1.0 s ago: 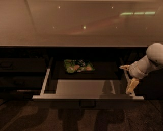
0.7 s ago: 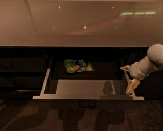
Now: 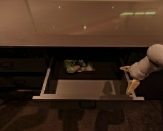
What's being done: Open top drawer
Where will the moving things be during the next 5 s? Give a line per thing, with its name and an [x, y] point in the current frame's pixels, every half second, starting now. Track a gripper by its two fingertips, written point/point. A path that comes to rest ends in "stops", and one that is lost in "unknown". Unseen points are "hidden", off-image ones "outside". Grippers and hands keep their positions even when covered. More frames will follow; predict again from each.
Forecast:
dark gray drawer: [88, 84] [88, 84] [88, 85] [88, 86] [88, 86] [88, 88] [88, 88] [88, 89] [88, 89] stops
green chip bag: [79, 66] [79, 66] [79, 67] [79, 67] [79, 68] [79, 69] [79, 69] [79, 69] stops
robot gripper with yellow fingers: [120, 68]/[128, 94] [120, 69]/[128, 95] [121, 69]/[129, 95] [121, 69]/[129, 96] [121, 70]/[129, 97] [121, 71]/[130, 99] [121, 72]/[130, 100] [121, 72]/[130, 101] [121, 73]/[130, 101] [121, 73]/[131, 102] [121, 74]/[131, 103]

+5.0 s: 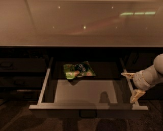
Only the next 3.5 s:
dark gray drawer: [88, 90] [88, 91] [88, 92] [88, 94] [88, 95] [88, 98] [88, 99] [88, 100]
green chip bag: [79, 70] [79, 71] [78, 72] [79, 73] [79, 74] [79, 76] [78, 77] [78, 78]
robot gripper with yellow fingers: [121, 74]/[131, 103] [121, 74]/[131, 103] [120, 75]/[131, 105] [120, 78]/[133, 108] [121, 82]/[139, 112] [119, 83]/[138, 115] [118, 85]/[138, 117] [118, 87]/[138, 119]

